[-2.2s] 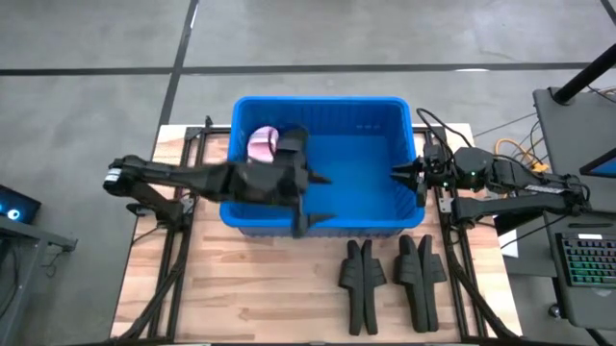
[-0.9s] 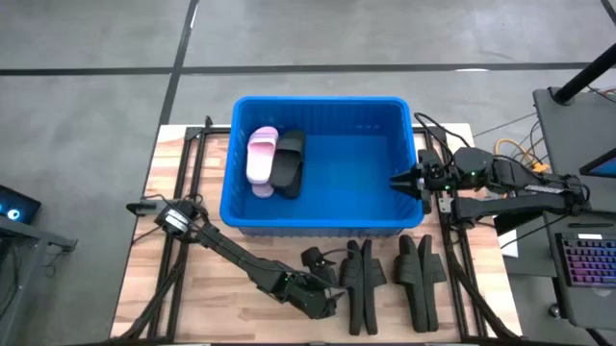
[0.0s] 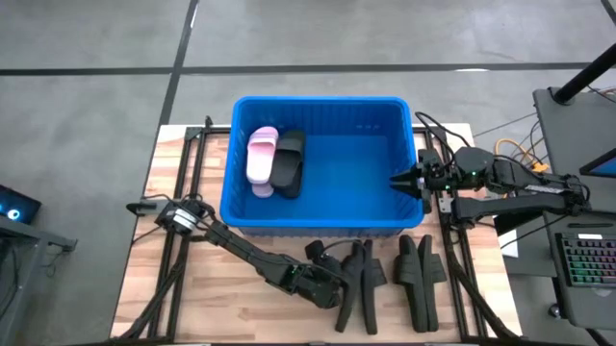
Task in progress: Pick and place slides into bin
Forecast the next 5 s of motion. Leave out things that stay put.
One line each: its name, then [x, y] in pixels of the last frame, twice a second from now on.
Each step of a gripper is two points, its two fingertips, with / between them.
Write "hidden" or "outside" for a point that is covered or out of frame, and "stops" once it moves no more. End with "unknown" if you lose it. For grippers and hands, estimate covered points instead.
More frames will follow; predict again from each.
black slide sandal: [348, 284] [330, 289] [327, 260] [325, 159] [323, 157] [320, 157] [320, 161] stops
robot's left gripper: [342, 263]/[347, 273] [334, 271]/[334, 271] [330, 234]/[330, 235] [316, 143]/[316, 143] [319, 140]/[319, 140] [319, 140]/[319, 140] [319, 140]/[321, 144] [326, 143]/[332, 161] [354, 156]/[352, 169] [347, 154]/[347, 154] [337, 150]/[337, 150]
robot's right gripper: [390, 185]/[390, 179] [390, 183]/[390, 177] [390, 183]/[390, 177] [390, 178]/[390, 173] [395, 171]/[394, 167] stops

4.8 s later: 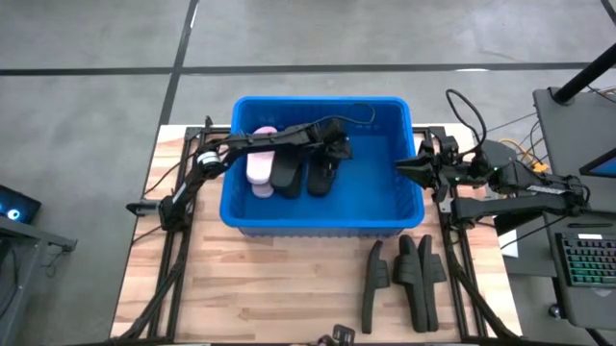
robot's left gripper: [340, 153]/[340, 153] [330, 148]/[330, 148] [345, 147]/[345, 147] [369, 150]/[370, 158] [344, 156]/[343, 158] [267, 136]/[267, 138] [243, 147]/[243, 149] [245, 156]/[245, 158] [246, 159]/[246, 161] stops
robot's right gripper: [397, 169]/[395, 164] [397, 167]/[395, 162] [396, 167]/[395, 163] [396, 169]/[395, 164] [398, 183]/[395, 177] [380, 215]/[374, 202] [364, 244]/[362, 228] [379, 297]/[384, 283] [382, 295]/[389, 282] [384, 282]/[390, 271] [379, 276]/[382, 271]

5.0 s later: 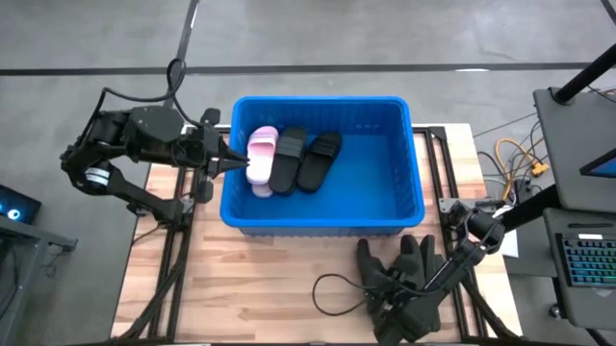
black slide sandal: [373, 285] [353, 289] [324, 264] [328, 250] [326, 253] [324, 253] [312, 248] [307, 251] [302, 254] [316, 237] [326, 209]
robot's left gripper: [249, 160]/[249, 162] [249, 160]/[249, 162] [247, 159]/[247, 161] [257, 195]/[252, 204] [286, 207]/[269, 229] [295, 226]/[289, 232] [257, 222]/[255, 224] [230, 220]/[228, 222] [263, 226]/[261, 228] [288, 208]/[279, 220] [244, 127]/[241, 158]
robot's right gripper: [379, 276]/[382, 271] [359, 280]/[359, 280] [333, 241]/[334, 240] [333, 229]/[333, 228] [334, 233]/[334, 233] [334, 233]/[334, 233] [338, 231]/[339, 222] [324, 228]/[326, 203] [317, 236]/[318, 210] [315, 211]/[315, 209] [335, 167]/[335, 167]

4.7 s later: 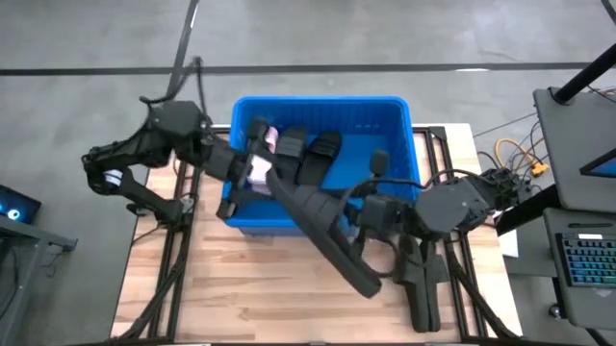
black slide sandal: [321, 230] [329, 195] [336, 161] [322, 158] [317, 159] stops
robot's left gripper: [291, 178]/[280, 202] [222, 119]/[220, 145] [212, 120]/[212, 144] [207, 113]/[209, 136] [184, 106]/[185, 129] [177, 103]/[177, 126] [179, 107]/[180, 130] [176, 107]/[176, 130] [174, 106]/[174, 129] [155, 102]/[154, 125] [158, 105]/[157, 127]
robot's right gripper: [323, 189]/[323, 188] [339, 154]/[339, 154] [344, 134]/[344, 133] [337, 139]/[337, 139] [325, 140]/[325, 140] [325, 138]/[326, 137] [323, 146]/[327, 137] [317, 140]/[321, 129] [316, 153]/[321, 141] [357, 248]/[358, 236] [387, 287]/[386, 273]

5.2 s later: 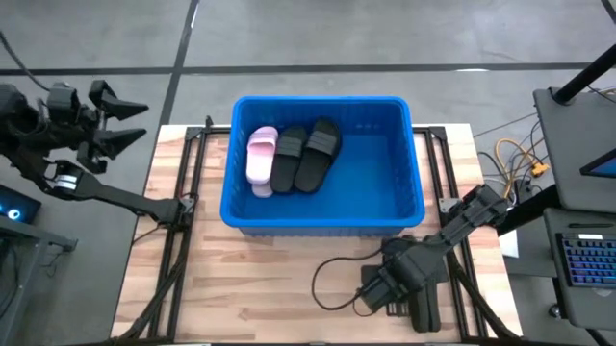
black slide sandal: [411, 282] [412, 282] [412, 281] [410, 283] [391, 297] [364, 299] [351, 291] [338, 283] [331, 245] [326, 200] [340, 154]
robot's left gripper: [170, 112]/[170, 134] [187, 122]/[188, 141] [191, 126]/[193, 145] [191, 126]/[192, 145] [190, 126]/[192, 145] [190, 124]/[192, 143] [190, 124]/[192, 143] [190, 124]/[192, 143] [186, 123]/[188, 141] [180, 121]/[180, 139] [174, 117]/[174, 134]
robot's right gripper: [394, 288]/[393, 273] [398, 286]/[394, 274] [405, 283]/[399, 272] [399, 276]/[398, 275] [374, 283]/[374, 283] [353, 281]/[352, 281] [336, 273]/[336, 273] [330, 258]/[330, 258] [324, 231]/[323, 231] [326, 180]/[326, 180] [344, 136]/[344, 135]

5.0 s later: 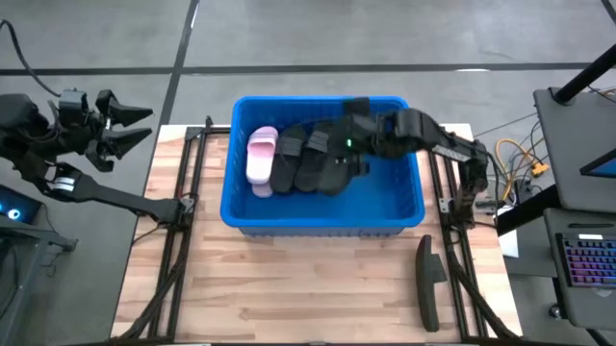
black slide sandal: [340, 154] [316, 149] [319, 145] [322, 141] [354, 164] [358, 167] [355, 168] stops
robot's left gripper: [174, 117]/[174, 134] [172, 112]/[174, 129] [170, 107]/[173, 124] [170, 107]/[173, 123] [170, 105]/[174, 121] [169, 103]/[174, 119] [168, 102]/[174, 117] [167, 100]/[173, 114] [165, 97]/[172, 111] [170, 100]/[177, 115] [176, 106]/[184, 121]
robot's right gripper: [344, 136]/[344, 135] [314, 117]/[314, 117] [293, 105]/[293, 105] [331, 116]/[331, 116] [359, 143]/[359, 143] [364, 148]/[364, 148] [353, 152]/[353, 152] [351, 156]/[352, 151] [352, 150]/[355, 138] [340, 158]/[344, 148] [397, 236]/[403, 230]

